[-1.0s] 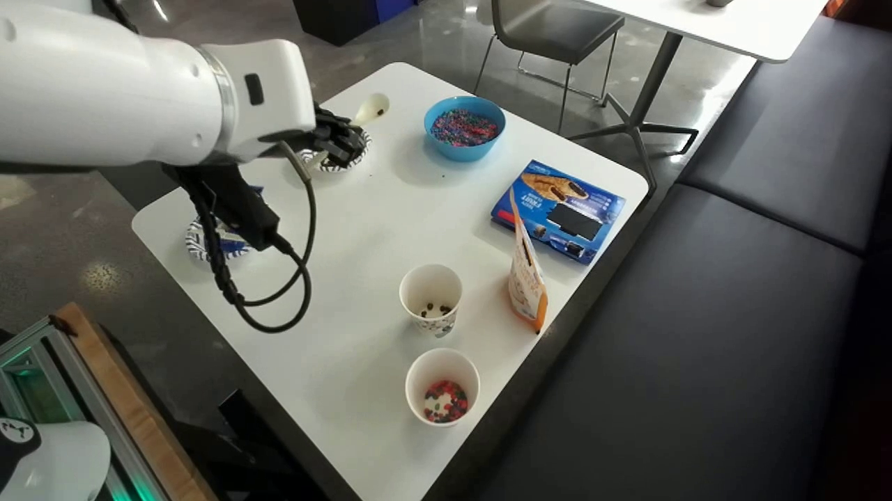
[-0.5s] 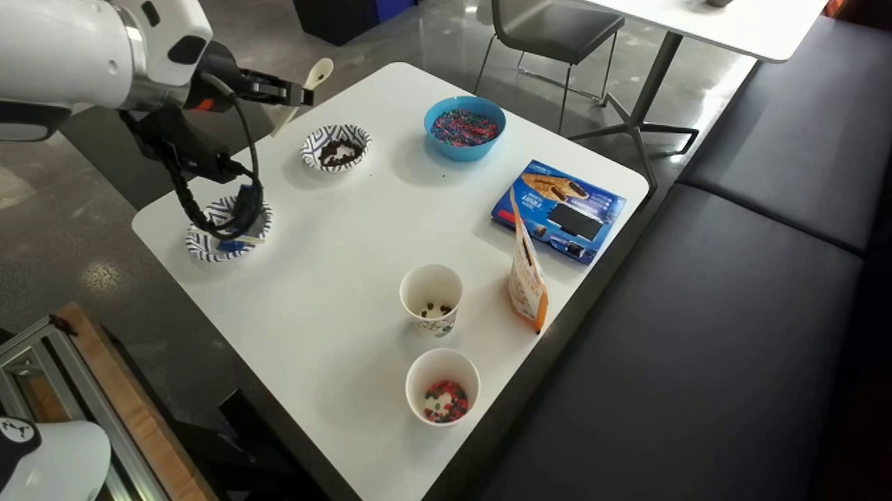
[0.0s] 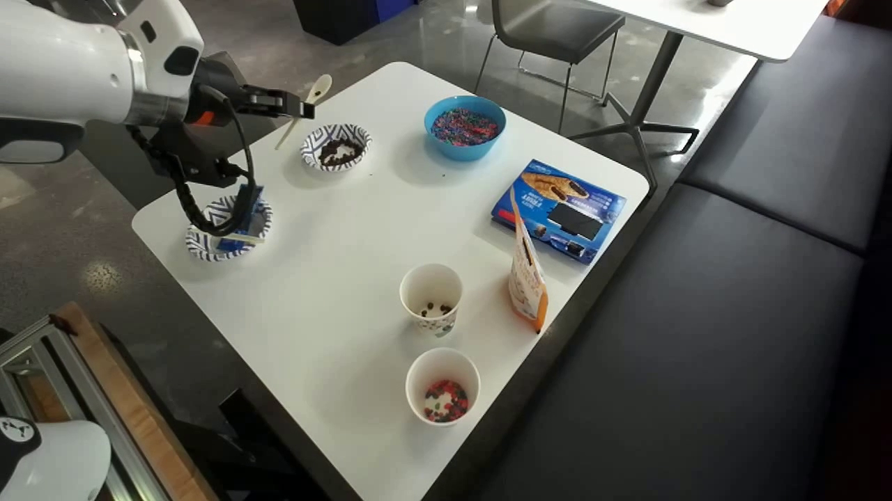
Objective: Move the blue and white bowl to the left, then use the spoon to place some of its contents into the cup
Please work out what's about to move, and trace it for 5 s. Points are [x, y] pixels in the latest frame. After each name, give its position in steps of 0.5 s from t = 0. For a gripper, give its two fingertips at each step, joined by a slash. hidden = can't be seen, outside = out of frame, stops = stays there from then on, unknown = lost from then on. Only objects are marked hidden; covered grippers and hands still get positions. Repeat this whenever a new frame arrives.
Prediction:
cream plastic spoon: [304, 109] [319, 153] [319, 189] hidden hidden hidden hidden hidden hidden [340, 211] [346, 214]
gripper: [312, 113]/[306, 113] [328, 156]/[322, 156] [327, 195]/[321, 195] [327, 199]/[320, 199] [330, 211]/[324, 213] [327, 207]/[321, 210] [317, 217]/[311, 221] [328, 219]/[322, 224] [333, 216]/[329, 221] [344, 215]/[340, 219] [350, 204]/[343, 215]

